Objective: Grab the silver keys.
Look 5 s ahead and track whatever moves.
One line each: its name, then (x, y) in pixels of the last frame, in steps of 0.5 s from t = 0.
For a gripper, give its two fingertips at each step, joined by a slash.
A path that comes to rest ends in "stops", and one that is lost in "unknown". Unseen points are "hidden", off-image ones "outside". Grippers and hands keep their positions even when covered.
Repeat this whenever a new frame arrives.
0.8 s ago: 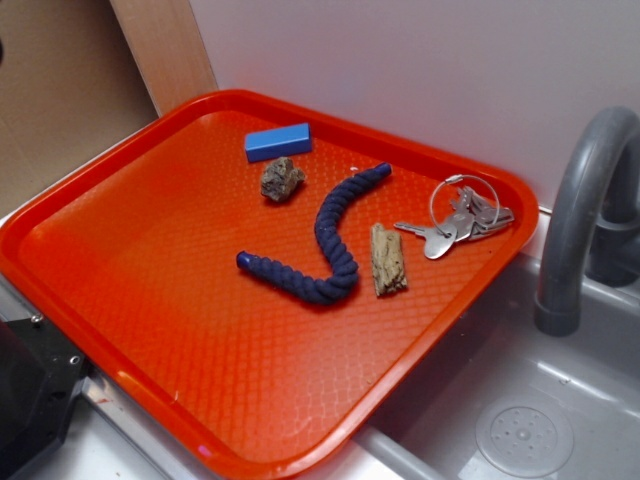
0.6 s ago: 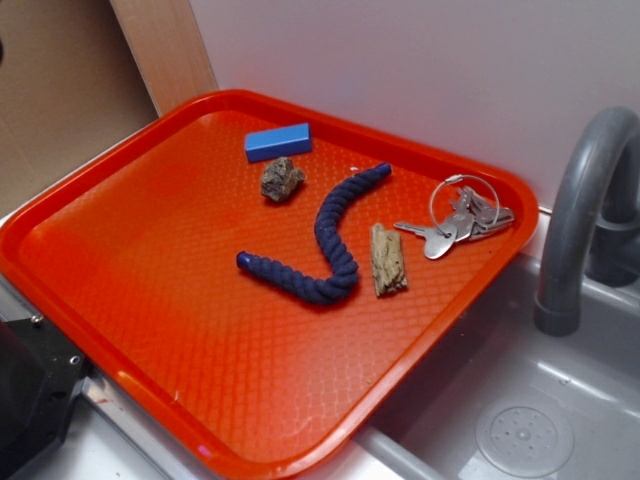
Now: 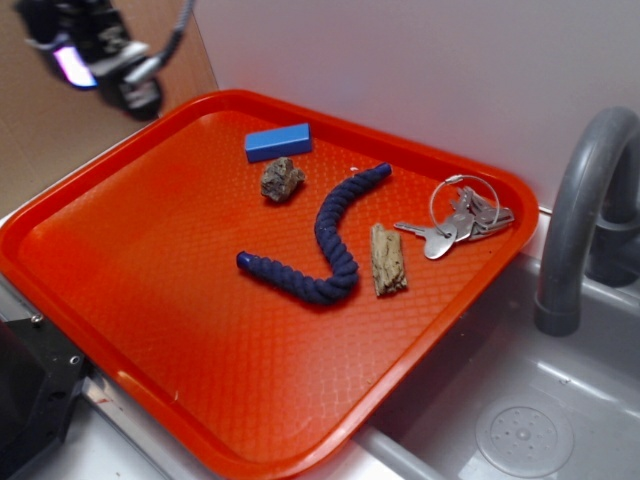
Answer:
robot's right gripper: (107, 85)/(152, 106) (323, 110)/(368, 123) (414, 167)/(455, 180) (408, 185)/(444, 202) (419, 183)/(453, 189) (415, 199)/(430, 203) (384, 162)/(402, 165) (379, 148)/(417, 158) (425, 169)/(470, 186) (435, 184)/(480, 202) (440, 194)/(481, 211)

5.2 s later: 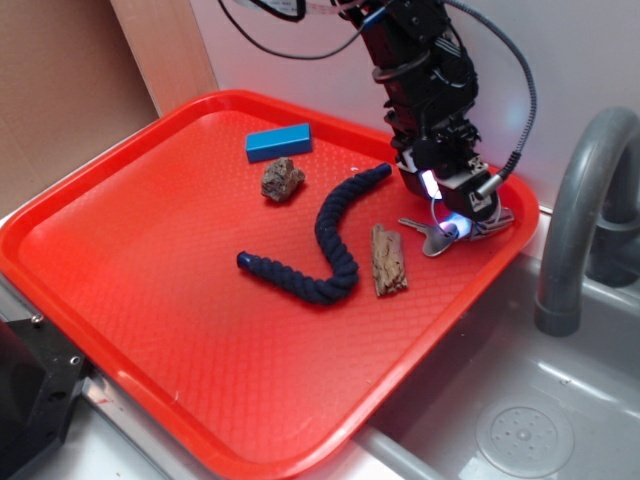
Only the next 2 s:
silver keys on a ring: (463, 218) (466, 223) (411, 189) (274, 100) (130, 13)
robot's right gripper: (448, 195)/(479, 207) (468, 204)/(482, 210) (405, 162)/(420, 167) outside outside

